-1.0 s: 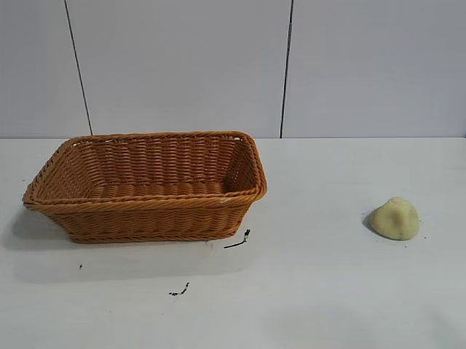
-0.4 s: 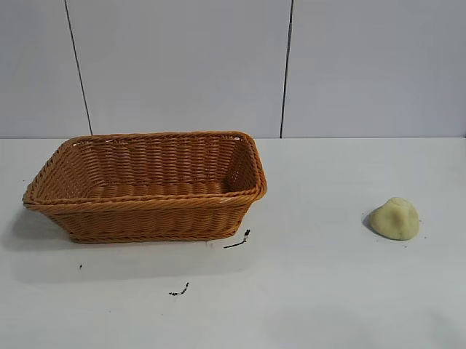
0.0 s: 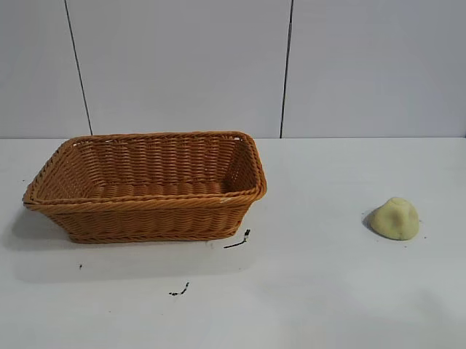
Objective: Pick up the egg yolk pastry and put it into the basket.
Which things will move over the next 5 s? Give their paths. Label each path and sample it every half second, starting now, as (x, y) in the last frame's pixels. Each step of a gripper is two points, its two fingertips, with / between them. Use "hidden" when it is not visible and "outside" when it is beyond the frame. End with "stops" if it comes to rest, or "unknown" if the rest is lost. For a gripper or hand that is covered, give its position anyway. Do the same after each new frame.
pale yellow egg yolk pastry: (395, 219) (395, 219) (395, 219) (395, 219) (395, 219) (396, 218) (399, 159) (365, 87) (237, 80) (175, 146) (165, 184)
black robot gripper: outside outside (417, 132)/(465, 127) (378, 165)/(442, 159) (364, 212)/(429, 206) (378, 224)/(419, 214) (388, 167)/(417, 154) (353, 95)/(383, 80) (226, 87)/(255, 71) (166, 155)/(190, 138) (140, 172)/(190, 152)

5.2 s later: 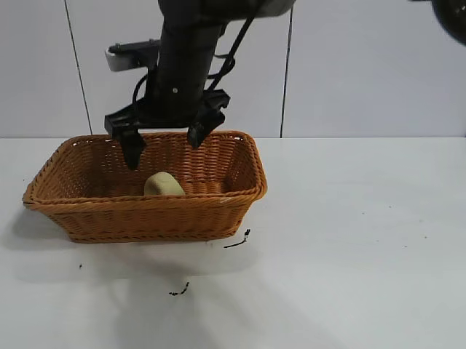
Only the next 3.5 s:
black robot gripper: (133, 169)/(194, 148) (219, 102)/(281, 91) (339, 92)/(401, 87) (380, 96)/(445, 93) outside outside outside outside

